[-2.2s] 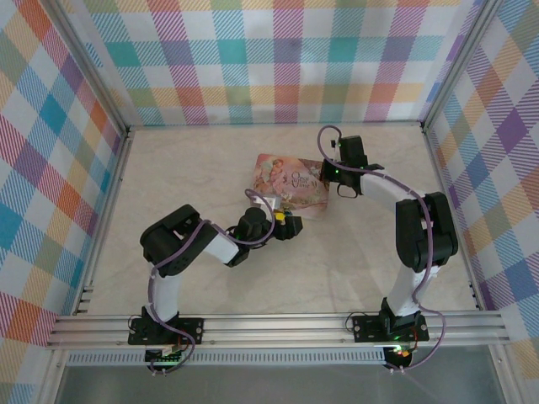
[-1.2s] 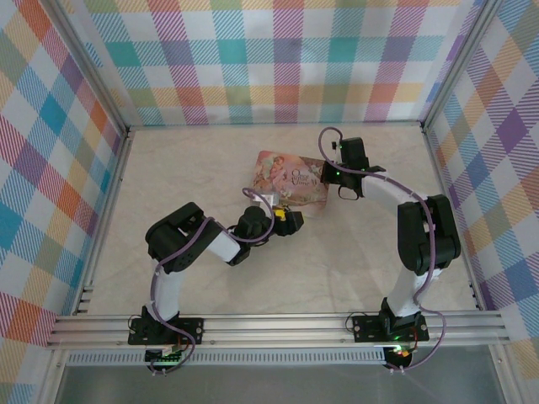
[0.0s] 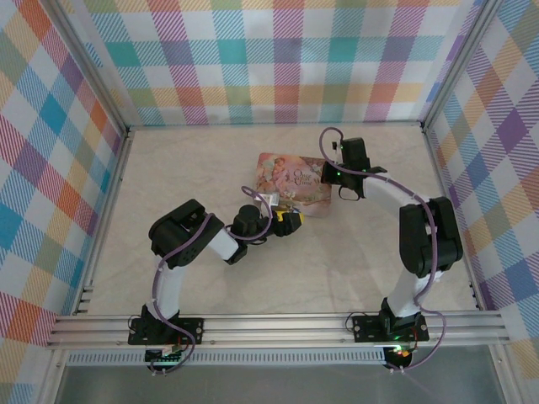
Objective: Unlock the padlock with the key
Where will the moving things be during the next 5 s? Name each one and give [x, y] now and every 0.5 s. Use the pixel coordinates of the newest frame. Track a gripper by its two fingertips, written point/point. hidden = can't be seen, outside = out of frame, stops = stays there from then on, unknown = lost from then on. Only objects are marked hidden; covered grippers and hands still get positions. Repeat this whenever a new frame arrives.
pink printed tin box: [293, 183] [294, 183] [292, 183] [290, 183] [288, 183] [286, 183] [285, 183] [285, 182] [285, 182] [282, 182] [280, 181]
small metal padlock: [290, 208] [290, 208] [289, 208] [288, 208] [286, 208] [284, 208] [282, 207] [280, 206] [280, 205] [278, 204] [276, 203]
robot's left gripper: [292, 214]/[302, 215] [290, 215]/[301, 216] [289, 214]/[300, 215] [290, 212]/[300, 213] [286, 213]/[294, 213] [286, 212]/[293, 212] [284, 211]/[291, 211] [284, 211]/[293, 210] [286, 209]/[291, 209] [282, 210]/[287, 210] [280, 210]/[283, 210]
robot's right gripper: [325, 171]/[325, 171] [337, 163]/[338, 163] [336, 177]/[336, 177] [331, 179]/[331, 179] [328, 180]/[329, 180] [327, 180]/[327, 180] [325, 180]/[326, 181] [325, 180]/[325, 180] [325, 180]/[325, 180] [322, 181]/[322, 181] [320, 183]/[321, 183]

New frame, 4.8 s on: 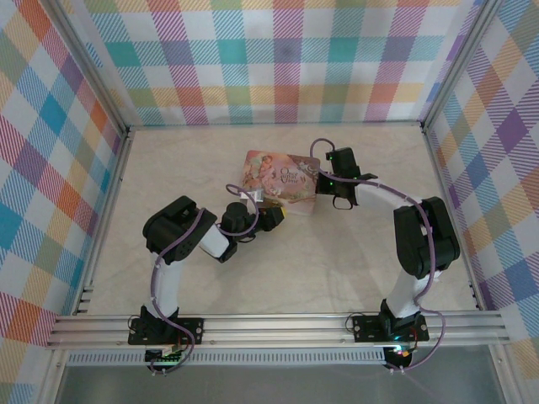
small metal padlock: [276, 204] [275, 203] [273, 202] [272, 200] hidden hidden hidden [291, 215] [293, 211] stops
small silver key: hidden hidden hidden hidden hidden hidden hidden [329, 205] [324, 211] [320, 210] [317, 211]
robot's left gripper: [280, 210]/[284, 210] [278, 211]/[281, 210] [277, 212]/[279, 212] [278, 213]/[279, 213] [279, 217]/[281, 216] [279, 220]/[280, 219] [283, 221]/[285, 220] [290, 215]/[291, 214] [293, 211]/[294, 210] stops
robot's right gripper: [321, 182]/[322, 182] [320, 183]/[320, 183] [320, 183]/[320, 183] [317, 179]/[318, 179] [313, 175]/[313, 175] [328, 182]/[329, 182] [337, 194]/[338, 194] [332, 211]/[332, 212] [327, 215]/[327, 215] [322, 212]/[322, 212] [319, 213]/[319, 214]

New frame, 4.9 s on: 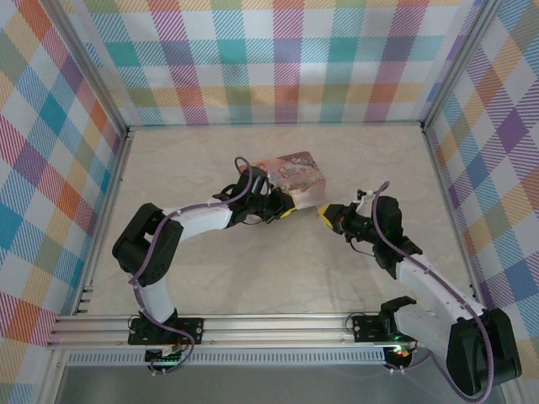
small silver key: [318, 209] [311, 220] [303, 219] [302, 217] [301, 216] [299, 215] [298, 215] [299, 213] [299, 212] stops
robot's right gripper: [320, 211]/[320, 211] [313, 222]/[313, 222] [306, 221]/[306, 222] [306, 220]/[306, 221] [301, 220]/[301, 221] [301, 218]/[301, 218] [300, 216]/[300, 216] [301, 214]/[301, 215] stops

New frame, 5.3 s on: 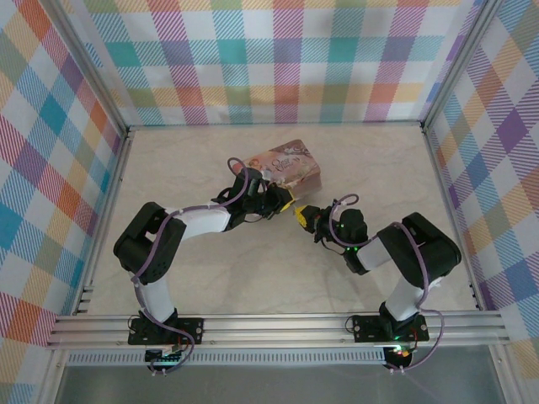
pink printed tin box: [279, 176] [280, 176] [281, 176] [281, 176] [282, 176] [282, 175] [278, 173] [281, 174] [286, 180] [290, 188] [290, 190]
small metal padlock: [295, 201] [296, 201] [297, 202] [297, 202] [297, 202] [297, 201] [293, 198] [295, 198] [297, 206] [295, 218] [294, 219]
small silver key: [295, 208] [295, 207] [296, 208] [296, 208] [296, 208] [296, 206] [294, 202] [295, 201] [297, 209] [297, 222] [295, 224]
robot's left gripper: [293, 201]/[294, 200] [294, 201]/[295, 200] [294, 202]/[296, 201] [295, 202]/[296, 201] [295, 203]/[296, 202] [296, 201]/[297, 200] [292, 197]/[293, 196] [295, 200]/[296, 199] [298, 203]/[299, 202] [295, 218]/[296, 217] [294, 219]/[296, 218]
robot's right gripper: [298, 209]/[298, 209] [297, 209]/[297, 209] [298, 210]/[298, 210] [297, 211]/[297, 211] [299, 210]/[299, 210] [299, 209]/[299, 209] [295, 203]/[295, 204] [298, 203]/[298, 204] [300, 201]/[301, 206] [313, 202]/[318, 209] [312, 226]/[321, 227]

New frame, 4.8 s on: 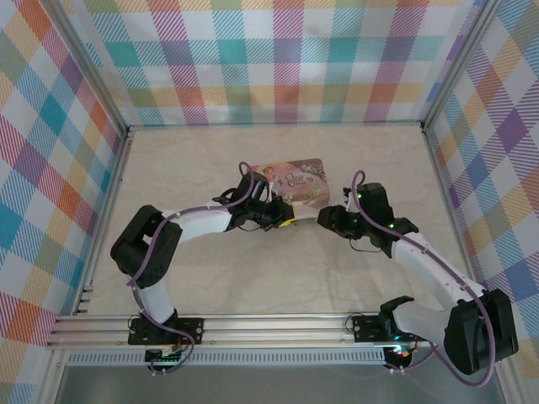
small metal padlock: [295, 219] [293, 220] [292, 220] hidden hidden hidden hidden hidden [283, 216] stops
robot's left gripper: [294, 219]/[296, 218] [294, 219]/[296, 219] [294, 219]/[296, 218] [294, 219]/[296, 218] [294, 219]/[295, 218] [291, 221]/[292, 220] [283, 228]/[290, 224] [275, 226]/[283, 221] [263, 221]/[271, 217] [259, 219]/[267, 215] [257, 216]/[265, 213]
robot's right gripper: [317, 218]/[324, 222] [301, 232]/[313, 230] [295, 227]/[306, 223] [291, 226]/[301, 222] [294, 224]/[295, 224] [292, 226]/[292, 226] [289, 233]/[289, 233] stops

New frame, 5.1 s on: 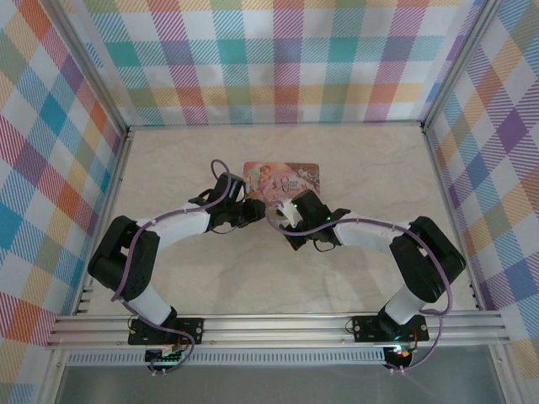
robot's left gripper: [256, 216]/[265, 213] [253, 216]/[262, 212] [249, 206]/[258, 203] [246, 222]/[255, 219] [246, 223]/[255, 220] [246, 225]/[255, 222] [245, 227]/[254, 224] [244, 231]/[253, 229] [234, 234]/[248, 231] [225, 232]/[249, 226] [211, 224]/[238, 217]
robot's right gripper: [286, 234]/[287, 234] [285, 233]/[286, 233] [282, 232]/[283, 232] [284, 231]/[285, 231] [285, 230]/[286, 229] [285, 227]/[285, 227] [285, 227]/[285, 226] [279, 224]/[279, 223] [279, 224]/[280, 223] [294, 214]/[294, 213] [346, 194]/[346, 194]

